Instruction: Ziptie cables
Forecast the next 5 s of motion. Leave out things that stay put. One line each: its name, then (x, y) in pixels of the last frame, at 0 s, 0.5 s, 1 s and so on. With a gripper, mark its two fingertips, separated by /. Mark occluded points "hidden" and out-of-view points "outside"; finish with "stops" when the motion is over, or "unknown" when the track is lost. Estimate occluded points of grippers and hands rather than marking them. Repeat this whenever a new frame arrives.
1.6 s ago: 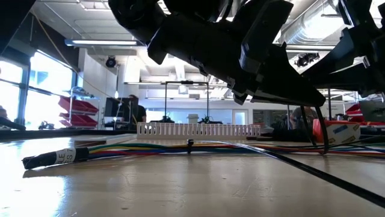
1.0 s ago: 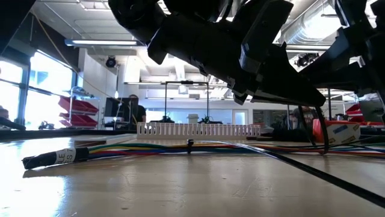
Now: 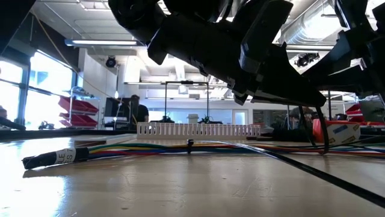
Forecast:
multicolored cable bundle: (203, 149) (202, 149) (200, 149) (197, 149) (194, 149) (194, 149) stops
black zip tie: (312, 115) (313, 114) (314, 114) (315, 113) (317, 112) (319, 113) (318, 113) (316, 114) (315, 114) (313, 113) (316, 107)
black zip tie with long tail: (279, 157) (278, 157) (277, 158) (276, 159) (275, 162) (274, 165) (273, 165) (273, 165) (273, 165) (269, 167) (269, 166)
robot's left gripper: (323, 101)/(323, 101) (324, 100)/(324, 100) (325, 100)/(325, 100) (326, 98)/(326, 98) (326, 94)/(326, 94) (325, 97)/(325, 97) (323, 100)/(323, 100) (324, 99)/(324, 99) (324, 99)/(324, 99) (325, 97)/(325, 97) (325, 92)/(325, 92)
robot's right gripper: (290, 88)/(290, 88) (290, 84)/(290, 84) (294, 83)/(294, 83) (298, 78)/(298, 78) (300, 78)/(300, 78) (301, 81)/(298, 69) (303, 87)/(299, 73) (305, 93)/(301, 80) (300, 97)/(300, 95) (297, 87)/(297, 86) (302, 70)/(302, 70)

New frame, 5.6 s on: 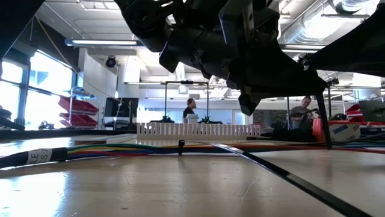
black zip tie: (321, 106) (317, 110) (315, 112) (315, 114) (316, 113) (316, 113) (313, 114) (311, 113) stops
robot's left gripper: (323, 89)/(323, 89) (321, 89)/(321, 89) (317, 102)/(317, 102) (319, 103)/(319, 103) (322, 101)/(322, 101) (321, 102)/(321, 102) (321, 101)/(321, 101) (319, 100)/(319, 100) (322, 92)/(322, 92) stops
robot's right gripper: (309, 64)/(309, 64) (311, 66)/(306, 41) (304, 12)/(305, 6) (356, 113)/(360, 115) (317, 141)/(330, 152) (310, 140)/(316, 146) (310, 139)/(310, 140) (295, 88)/(295, 88) (294, 91)/(294, 91) (295, 83)/(295, 83) (292, 80)/(292, 80)

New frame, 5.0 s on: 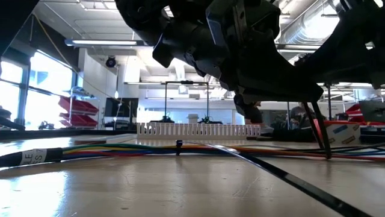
black zip tie: (312, 110) (316, 111) (316, 111) (316, 111) (315, 111) (313, 111) (313, 108) (314, 103) (313, 100) stops
robot's left gripper: (320, 94)/(320, 94) (320, 94)/(320, 94) (320, 94)/(320, 94) (320, 94)/(320, 94) (320, 94)/(320, 94) (320, 94)/(320, 94) (320, 94)/(320, 94) (320, 77)/(320, 77) (315, 74)/(315, 74) (313, 75)/(313, 75) (313, 78)/(313, 78)
robot's right gripper: (292, 80)/(292, 80) (296, 79)/(296, 79) (302, 75)/(302, 75) (300, 77)/(300, 77) (296, 76)/(296, 76) (294, 83)/(294, 83) (292, 78)/(292, 78) (292, 70)/(292, 70) (291, 62)/(291, 62) (291, 58)/(291, 58) (297, 74)/(291, 55)

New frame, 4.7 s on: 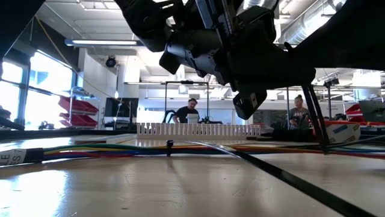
black zip tie: (310, 98) (311, 103) (311, 107) (310, 108) (308, 107) (306, 106) (303, 105) (301, 104) (298, 102) (297, 102) (300, 103)
black zip tie with long tail: (262, 165) (261, 166) (260, 167) (260, 168) (259, 168) (258, 168) (256, 169) (253, 168) (250, 167) (248, 166) (247, 164)
robot's left gripper: (313, 75)/(313, 75) (312, 80)/(312, 80) (312, 79)/(312, 79) (312, 79)/(312, 79) (312, 79)/(312, 79) (310, 82)/(310, 82) (311, 81)/(311, 81) (311, 82)/(311, 82) (308, 81)/(308, 81) (312, 81)/(312, 81) (339, 75)/(339, 75)
robot's right gripper: (293, 63)/(291, 59) (305, 87)/(297, 68) (301, 107)/(295, 91) (299, 110)/(296, 102) (296, 108)/(294, 104) (291, 100)/(291, 100) (288, 100)/(288, 100) (286, 93)/(286, 93) (280, 70)/(280, 70) (297, 79)/(295, 76) (368, 70)/(352, 72)

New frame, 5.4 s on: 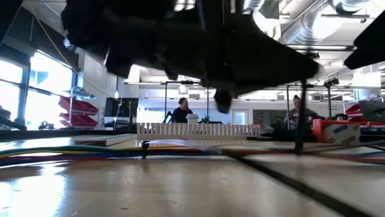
multicolored cable bundle: (177, 152) (177, 151) (177, 151) (175, 151) (174, 151) (172, 152) (172, 152) (172, 152) (172, 153) (172, 153) (168, 151)
black zip tie: (302, 104) (288, 113) (276, 121) (272, 121) (268, 120) (265, 119) (267, 118) (269, 117) (271, 115) (272, 113) (263, 124)
black zip tie with long tail: (247, 162) (243, 166) (239, 169) (233, 169) (222, 170) (221, 169) (231, 159) (241, 149) (247, 143) (247, 137) (222, 147)
robot's left gripper: (318, 72)/(318, 72) (305, 101)/(305, 101) (303, 108)/(303, 108) (303, 109)/(303, 109) (308, 115)/(319, 114) (294, 65)/(309, 62) (305, 68)/(318, 73) (312, 80)/(317, 82) (316, 76)/(322, 78) (321, 69)/(323, 70) (308, 80)/(308, 80)
robot's right gripper: (353, 49)/(345, 65) (339, 40)/(339, 62) (312, 87)/(323, 97) (301, 95)/(305, 98) (305, 96)/(305, 97) (303, 94)/(303, 94) (310, 84)/(310, 84) (314, 82)/(314, 82) (315, 83)/(315, 83) (314, 82)/(314, 82) outside

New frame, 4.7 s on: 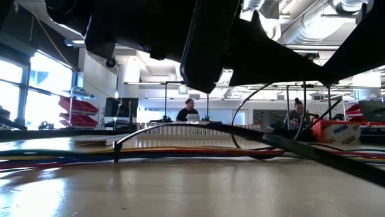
multicolored cable bundle: (171, 153) (166, 151) (162, 151) (166, 152) (173, 145) (180, 135) (181, 133) (183, 131) (183, 132) (182, 133) (181, 135)
black zip tie: (273, 113) (256, 131) (247, 139) (253, 133) (264, 110) (276, 78) (276, 77) (277, 73) (279, 71) (278, 73) (276, 78)
black zip tie with long tail: (247, 134) (206, 155) (182, 166) (212, 158) (237, 148) (241, 139) (243, 129) (243, 128) (243, 131) (242, 135) (241, 140)
robot's left gripper: (318, 73)/(318, 73) (299, 100)/(299, 100) (274, 135)/(274, 135) (283, 123)/(283, 123) (293, 92)/(293, 92) (285, 65)/(285, 65) (284, 64)/(284, 64) (287, 54)/(287, 54) (287, 54)/(288, 54) (287, 59)/(287, 58) (285, 65)/(285, 65)
robot's right gripper: (324, 80)/(324, 80) outside outside (343, 79)/(324, 78) outside/(368, 85) outside (310, 42)/(308, 47) (302, 79)/(302, 79) outside outside (320, 53)/(309, 50)

